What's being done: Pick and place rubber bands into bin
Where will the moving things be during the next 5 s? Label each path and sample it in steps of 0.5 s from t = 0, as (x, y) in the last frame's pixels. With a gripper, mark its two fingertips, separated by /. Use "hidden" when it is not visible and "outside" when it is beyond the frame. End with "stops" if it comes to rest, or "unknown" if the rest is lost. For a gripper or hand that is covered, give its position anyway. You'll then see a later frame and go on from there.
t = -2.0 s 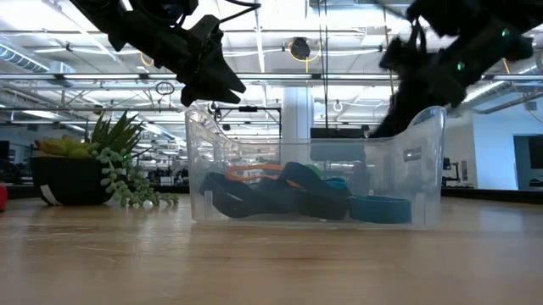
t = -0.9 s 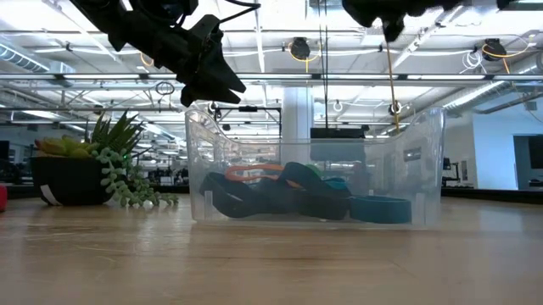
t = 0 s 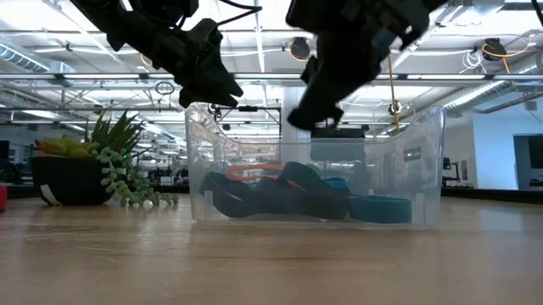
black rubber band: (314, 120) (326, 161) (327, 158) (327, 171) stops
robot's right gripper: (301, 118)/(301, 118) (308, 162)/(308, 163) (306, 157)/(303, 159) (305, 125)/(300, 132) outside outside/(326, 3) (304, 106)/(304, 111) (311, 169)/(308, 169) (317, 186)/(313, 185) (319, 200)/(316, 199) (325, 206)/(325, 206)

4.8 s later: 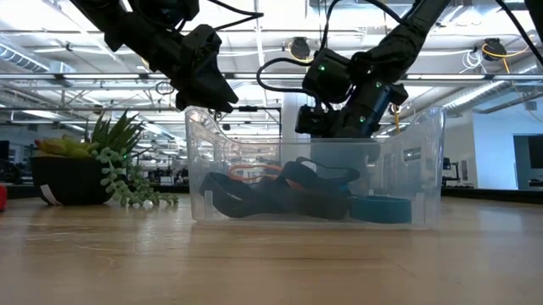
long red rubber band: hidden hidden (304, 117) (330, 45) (335, 17) (319, 55) (300, 132) (305, 173) (305, 174) (311, 175) (311, 175)
robot's right gripper: (325, 206)/(323, 205) (324, 201)/(324, 201) (310, 89)/(310, 89) outside outside (312, 4)/(312, 4) (314, 73)/(314, 73) (322, 149)/(322, 149) (322, 150)/(322, 150) (327, 151)/(318, 150) (329, 37)/(321, 46)

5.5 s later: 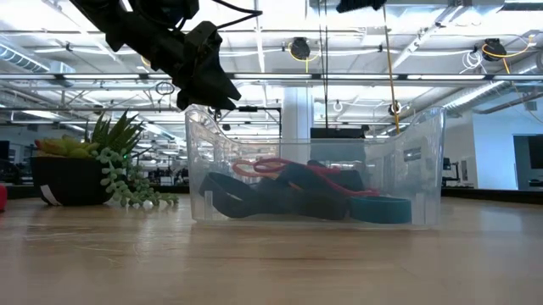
coral rubber band: hidden hidden hidden hidden hidden hidden hidden (354, 105) (357, 31) (335, 39) (322, 88)
robot's right gripper: (345, 1)/(342, 9) (359, 94)/(355, 95) (382, 159)/(379, 158) (379, 170)/(375, 169) (386, 200)/(381, 196) (393, 209)/(392, 209) (388, 195)/(388, 195) (353, 72)/(353, 72) (357, 11)/(357, 11) outside (329, 63)/(329, 63)

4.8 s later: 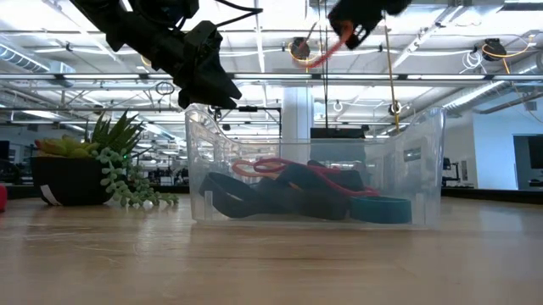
coral rubber band: (322, 44) (328, 131) (332, 162) stops
robot's right gripper: (332, 18)/(332, 18) (330, 122)/(330, 122) (334, 150)/(334, 150) (336, 140)/(329, 146) outside/(318, 13) outside (359, 79)/(362, 81) (382, 150)/(381, 149) (389, 185)/(388, 183) (387, 195)/(386, 194) (383, 199)/(383, 199)

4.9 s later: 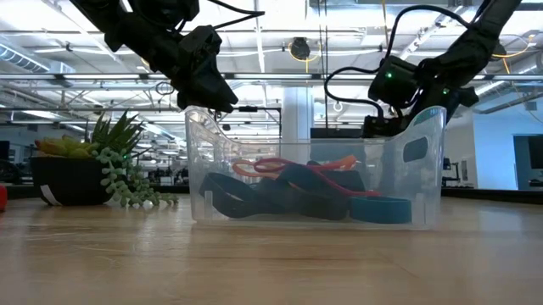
orange rubber band: hidden hidden hidden hidden hidden hidden (340, 146) (345, 164) stops
robot's right gripper: (384, 201)/(384, 201) (364, 175)/(364, 175) (332, 49)/(332, 50) outside outside (317, 75)/(317, 75) (322, 147)/(322, 147) (325, 156)/(322, 157) (322, 91)/(312, 102) outside (358, 67)/(367, 70)

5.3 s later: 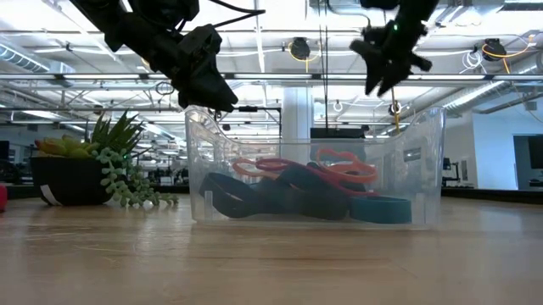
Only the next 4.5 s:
green rubber band: hidden hidden hidden hidden hidden (361, 86) hidden hidden (305, 55) (305, 124)
robot's right gripper: (370, 90)/(380, 91) (383, 150)/(394, 152) (391, 185)/(402, 185) (397, 191)/(403, 191) (401, 191)/(401, 191) (379, 137)/(379, 137) (361, 6)/(361, 6) outside (319, 37)/(319, 37) (314, 125)/(314, 125)

